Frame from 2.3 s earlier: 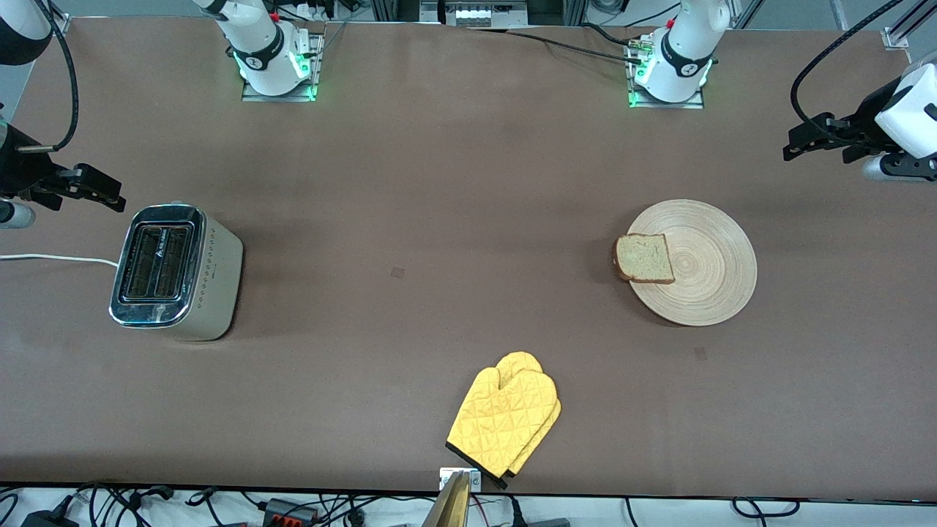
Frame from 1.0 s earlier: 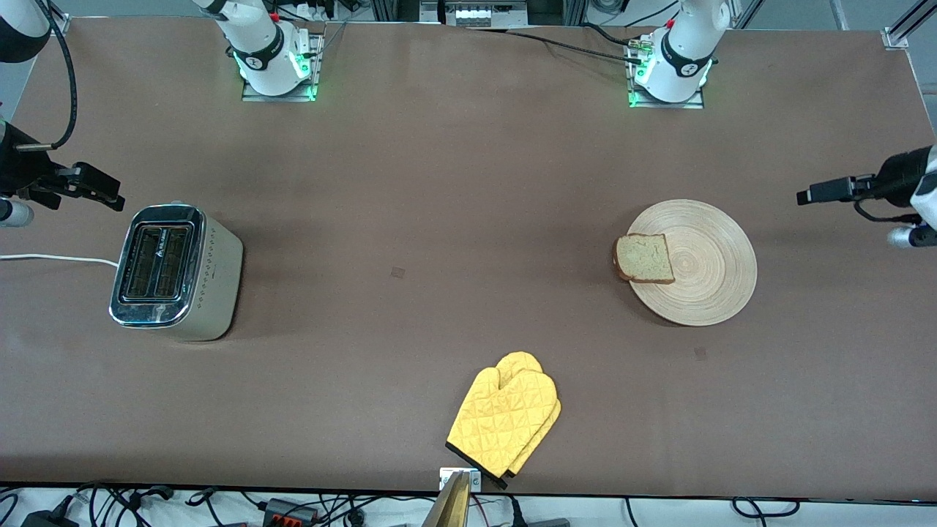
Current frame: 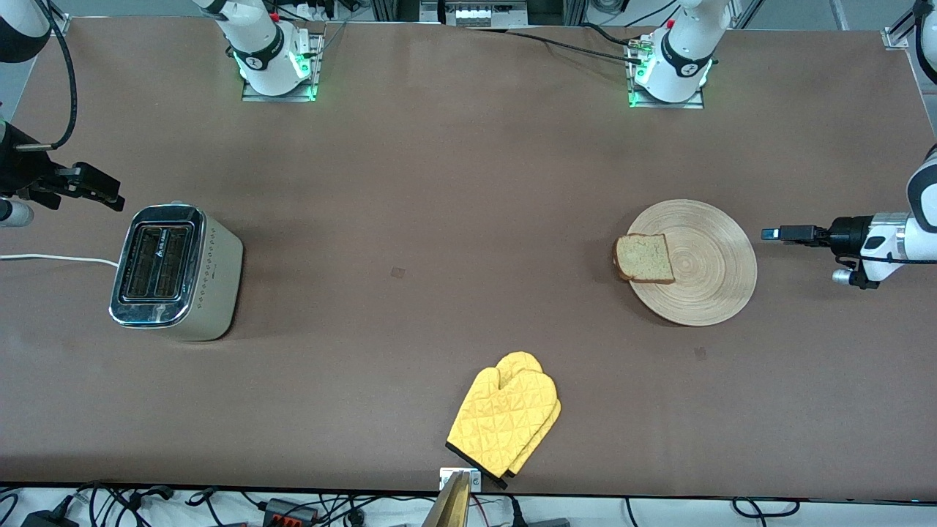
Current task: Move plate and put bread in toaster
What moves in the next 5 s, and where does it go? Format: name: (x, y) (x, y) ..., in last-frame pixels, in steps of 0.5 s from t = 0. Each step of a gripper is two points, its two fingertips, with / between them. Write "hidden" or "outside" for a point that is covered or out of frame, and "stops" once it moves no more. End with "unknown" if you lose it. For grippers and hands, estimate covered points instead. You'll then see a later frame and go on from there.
round wooden plate: (691, 262) (691, 262) (691, 262) (691, 262) (686, 265) (681, 265) (624, 265) (565, 264) (505, 264) (474, 263) (444, 263)
slice of bread: (644, 259) (644, 259) (644, 259) (644, 259) (638, 263) (631, 265) (573, 263) (512, 260) (451, 258) (421, 258) (392, 258)
robot's left gripper: (762, 235)/(782, 240) (746, 236)/(762, 236) (735, 243)/(748, 242) (733, 248)/(742, 246) (733, 248)/(736, 248) (734, 246)/(736, 246) (700, 249)/(700, 249) (657, 250)/(657, 251) (567, 250)/(568, 250) (512, 244)/(513, 245) (488, 249)/(490, 249)
robot's right gripper: (61, 204)/(119, 206) (61, 204)/(119, 206) (61, 204)/(119, 206) (60, 204)/(118, 206) (60, 204)/(118, 206) (60, 205)/(118, 206) (62, 205)/(119, 207) (62, 206)/(120, 208) (90, 213)/(140, 213) (97, 215)/(147, 215) (128, 218)/(178, 215)

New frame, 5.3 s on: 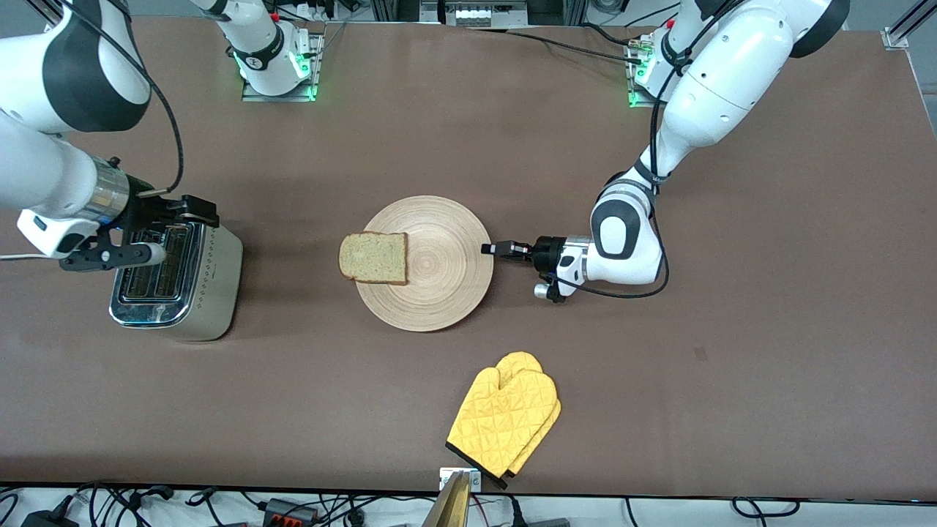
robot's left gripper: (481, 249)/(483, 249) (475, 244)/(477, 245) (478, 250)/(487, 254) (532, 263)/(541, 269) (626, 258)/(637, 267) (717, 244)/(737, 256) (782, 209)/(812, 221) (782, 189)/(825, 202) (786, 176)/(845, 190) (804, 176)/(859, 176) (795, 174)/(850, 173)
robot's right gripper: (165, 228)/(213, 222) (186, 235)/(234, 228) (218, 246)/(264, 237) (233, 254)/(278, 245) (279, 261)/(316, 256) (317, 260)/(347, 260) (332, 254)/(358, 256) (334, 253)/(360, 255) (339, 251)/(363, 253) (349, 251)/(361, 251) (355, 251)/(357, 251)

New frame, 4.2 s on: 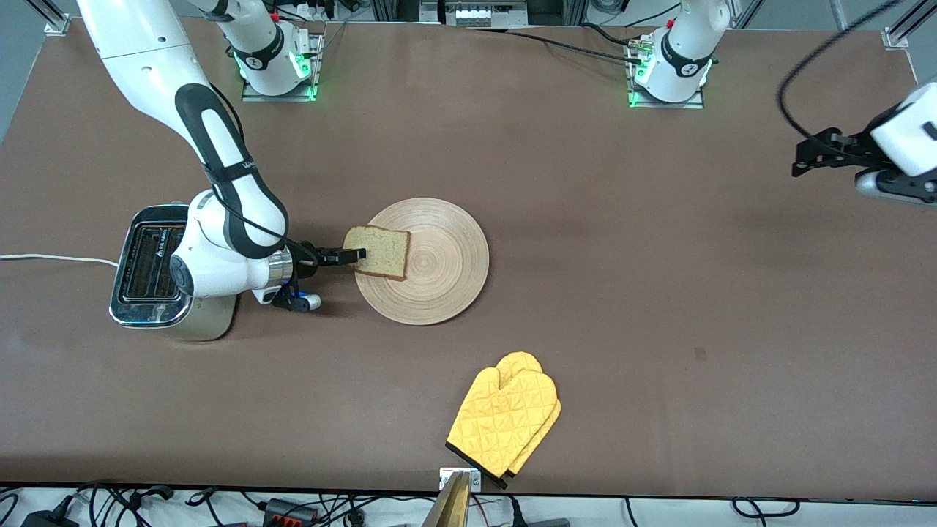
slice of bread: (376, 252) (381, 252) (383, 252) (354, 259) (264, 255) (174, 251) (138, 252) (148, 256) (154, 255) stops
robot's right gripper: (344, 251)/(363, 252) (350, 251)/(361, 251) (355, 250)/(358, 250) (330, 255)/(332, 255) (237, 252)/(241, 251) (143, 243)/(147, 243) (103, 241)/(108, 241) (117, 245)/(122, 245) (125, 243)/(130, 243) (129, 245)/(134, 245) (134, 248)/(141, 248)

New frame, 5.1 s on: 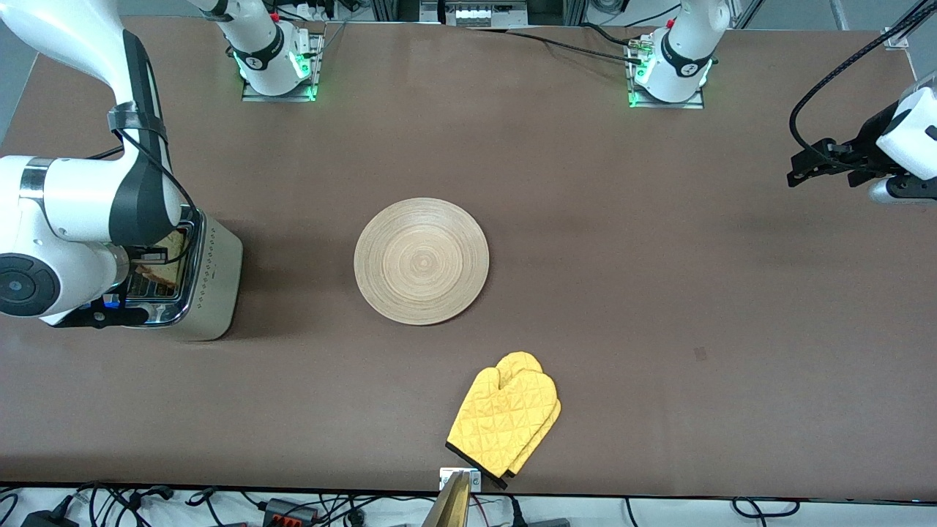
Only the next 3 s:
robot's right gripper: (134, 249)/(145, 249) (112, 249)/(164, 253) (92, 252)/(152, 258) (68, 258)/(128, 265) (30, 247)/(88, 254) (44, 218)/(101, 224) (55, 197)/(110, 201)

